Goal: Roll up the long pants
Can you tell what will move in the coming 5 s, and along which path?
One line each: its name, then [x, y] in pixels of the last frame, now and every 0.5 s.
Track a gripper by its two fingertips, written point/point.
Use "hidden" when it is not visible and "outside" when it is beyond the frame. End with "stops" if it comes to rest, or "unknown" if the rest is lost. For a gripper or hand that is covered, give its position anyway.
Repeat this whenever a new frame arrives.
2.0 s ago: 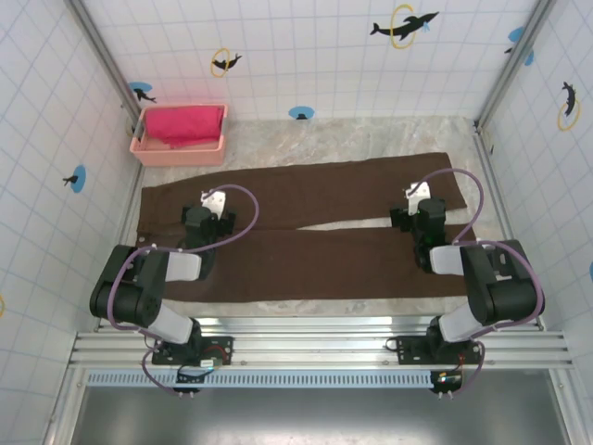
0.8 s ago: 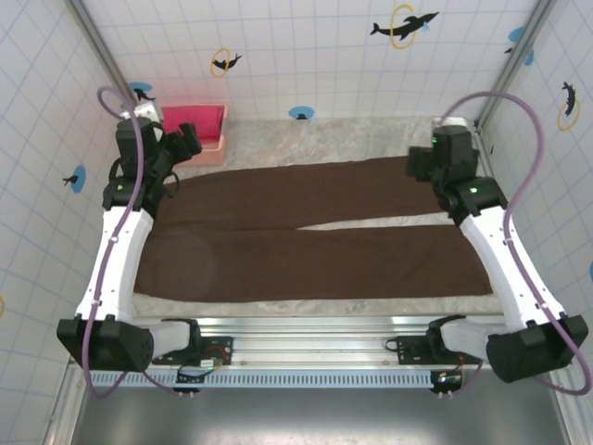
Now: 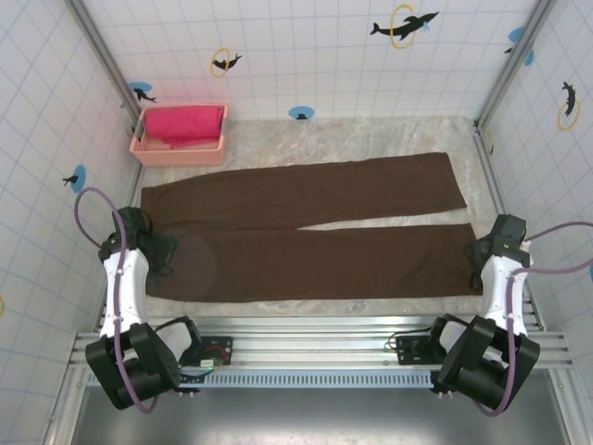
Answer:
brown long pants: [309, 234] [309, 234] [309, 234] [307, 232] [306, 231] [306, 230] [305, 220] [306, 204] [303, 201] [300, 197] [297, 195]
robot's left gripper: [156, 278]/[170, 250] [155, 287]/[166, 261] [156, 287]/[166, 263] [155, 297]/[163, 273] [148, 301]/[156, 278] [148, 289]/[149, 287] [137, 274]/[137, 274] [132, 224]/[132, 223] [141, 186]/[141, 186] [145, 187]/[145, 187] [146, 181]/[147, 181]
robot's right gripper: [474, 255]/[490, 287] [468, 272]/[480, 303] [476, 281]/[483, 295] [480, 279]/[480, 280] [483, 277]/[484, 278] [485, 275]/[485, 275] [489, 251]/[489, 252] [493, 202]/[494, 202] [483, 176]/[483, 177] [473, 158]/[474, 159] [464, 156]/[465, 156]

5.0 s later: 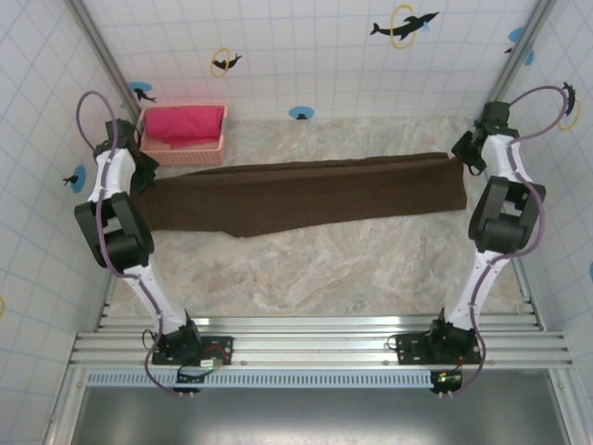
brown long pants: [297, 195] [297, 194] [297, 194] [297, 195] [312, 202] [372, 218] [340, 211] [328, 208] [326, 209] [321, 207] [317, 205]
robot's left gripper: [146, 181]/[147, 181] [133, 165]/[145, 148] [138, 189]/[152, 172] [145, 211]/[165, 187] [140, 212]/[165, 189] [151, 229]/[178, 209] [159, 225]/[185, 207] [162, 215]/[187, 197] [165, 213]/[191, 195] [174, 211]/[200, 195] [175, 208]/[203, 193]
robot's right gripper: [464, 156]/[465, 156] [466, 118]/[483, 131] [445, 168]/[464, 178] [435, 180]/[447, 186] [462, 195]/[464, 196] [511, 200]/[513, 200] [362, 159]/[364, 159] [302, 155]/[304, 155] [291, 169]/[292, 169] [268, 180]/[270, 180] [265, 175]/[266, 174]

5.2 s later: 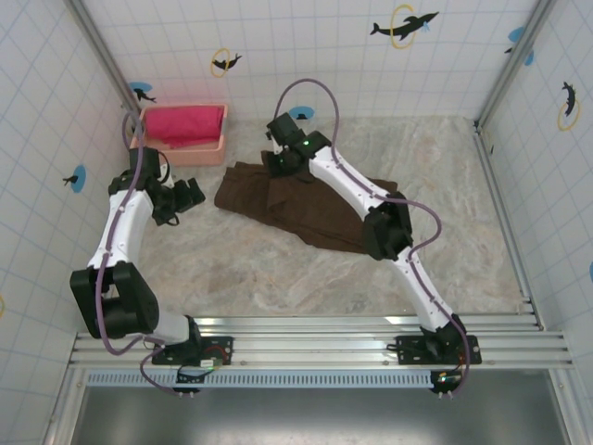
robot's right gripper: [273, 169]/[275, 168] [291, 128]/[292, 127] [279, 142]/[280, 141] [287, 147]/[289, 146] [292, 141]/[294, 140] [286, 146]/[287, 146] [272, 162]/[273, 162] [263, 152]/[265, 151] [258, 167]/[259, 166] [231, 172]/[241, 173] [225, 169]/[238, 172]

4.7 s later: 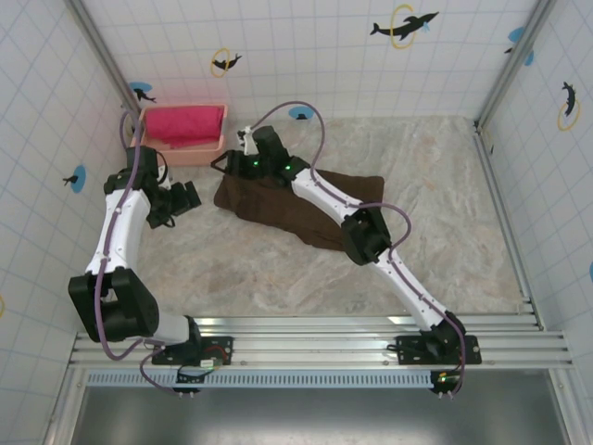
brown long pants: [306, 203] [307, 203] [308, 204] [308, 204] [307, 204] [309, 205] [320, 209] [331, 213] stops
robot's left gripper: [170, 217]/[199, 202] [178, 211]/[207, 196] [205, 210]/[232, 196] [235, 214]/[261, 201] [264, 225]/[289, 209] [305, 235]/[328, 218] [297, 235]/[321, 218] [295, 197]/[318, 183] [271, 199]/[294, 183] [278, 243]/[296, 221] [308, 278]/[325, 256]
robot's right gripper: [214, 164]/[228, 167] [267, 165]/[283, 168] [344, 179]/[363, 181] [371, 190]/[390, 195] [366, 185]/[383, 190] [373, 190]/[374, 190] [404, 208]/[405, 208] [394, 235]/[395, 235] [376, 242]/[377, 242] [377, 245]/[378, 245] [387, 252]/[388, 252]

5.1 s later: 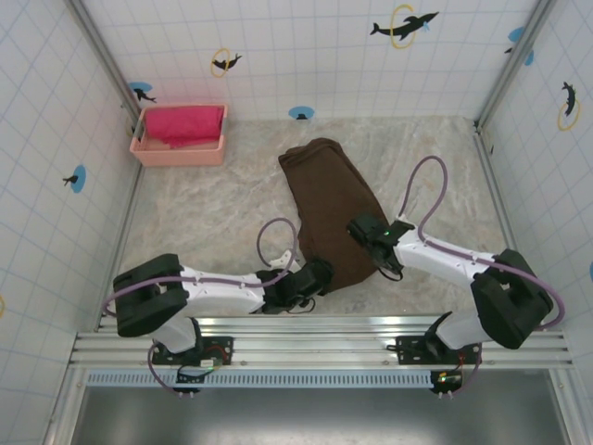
brown long pants: [335, 215] [335, 215] [335, 216] [322, 192] [333, 175] [320, 148] [318, 109] [304, 134] [296, 211] [326, 270] [330, 272]
robot's left gripper: [311, 284]/[328, 264] [317, 289]/[336, 271] [328, 282]/[329, 282] [306, 225]/[306, 224] [304, 153]/[305, 153] [298, 84]/[299, 83] [281, 40]/[281, 39] [267, 79]/[267, 79] [256, 235]/[257, 234] [230, 260]/[232, 257] [229, 250]/[239, 233]
robot's right gripper: [388, 253]/[389, 254] [390, 253]/[391, 254] [389, 253]/[390, 253] [375, 205]/[377, 206] [373, 140]/[375, 140] [378, 95]/[380, 95] [363, 42]/[365, 42] [337, 90]/[338, 90] [326, 249]/[327, 249] [376, 295]/[385, 299] [395, 274]/[431, 283]

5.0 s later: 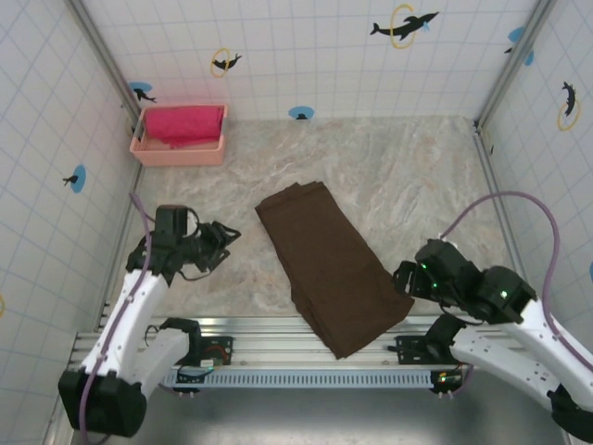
brown long pants: [330, 272] [330, 272] [329, 261] [328, 236] [327, 202] [327, 186] [325, 188] [306, 192] stops
robot's left gripper: [229, 251]/[238, 234] [249, 220]/[260, 203] [258, 221]/[270, 207] [279, 193]/[281, 191] [270, 141]/[281, 125] [245, 156]/[257, 134] [256, 207]/[274, 187] [253, 248]/[272, 227] [263, 265]/[278, 241] [271, 260]/[280, 241] [279, 243]/[280, 242]
robot's right gripper: [395, 275]/[431, 284] [366, 201]/[399, 210] [349, 176]/[381, 183] [347, 177]/[378, 184] [345, 181]/[376, 186] [369, 184]/[399, 189] [343, 208]/[372, 213] [313, 229]/[342, 232] [317, 219]/[347, 219] [346, 208]/[379, 204] [348, 232]/[379, 217]

